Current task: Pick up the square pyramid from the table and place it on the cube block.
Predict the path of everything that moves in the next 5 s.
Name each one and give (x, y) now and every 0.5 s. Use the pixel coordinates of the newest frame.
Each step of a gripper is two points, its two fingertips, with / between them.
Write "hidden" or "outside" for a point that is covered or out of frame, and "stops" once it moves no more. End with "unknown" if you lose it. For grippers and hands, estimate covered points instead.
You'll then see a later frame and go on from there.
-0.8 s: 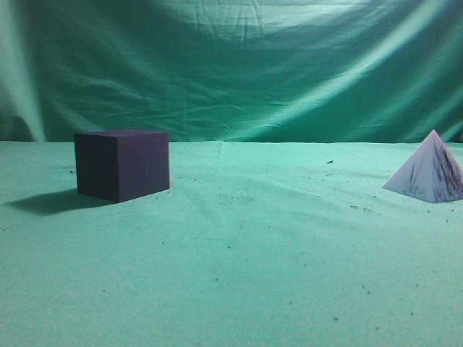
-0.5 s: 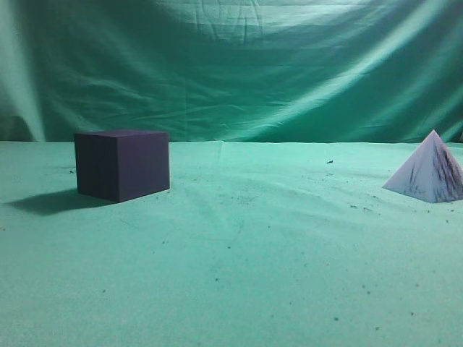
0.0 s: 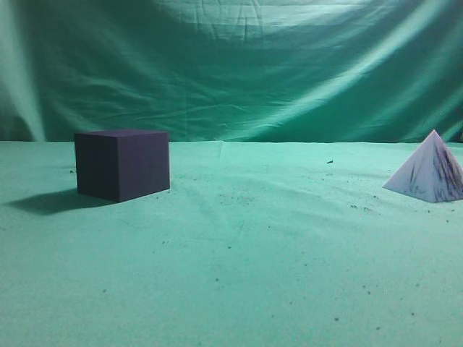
white marbled square pyramid: (430, 173) (430, 173) (430, 173) (430, 173) (429, 173) (427, 173) (345, 72) (187, 12) (134, 94) (122, 109) (122, 109)
black two-finger robot gripper: outside outside outside (406, 104)/(462, 101) (388, 173)/(462, 167) (401, 192)/(462, 184) (318, 87)/(373, 81) (160, 20)/(220, 19) (106, 110)/(164, 107) (82, 116)/(165, 113) outside

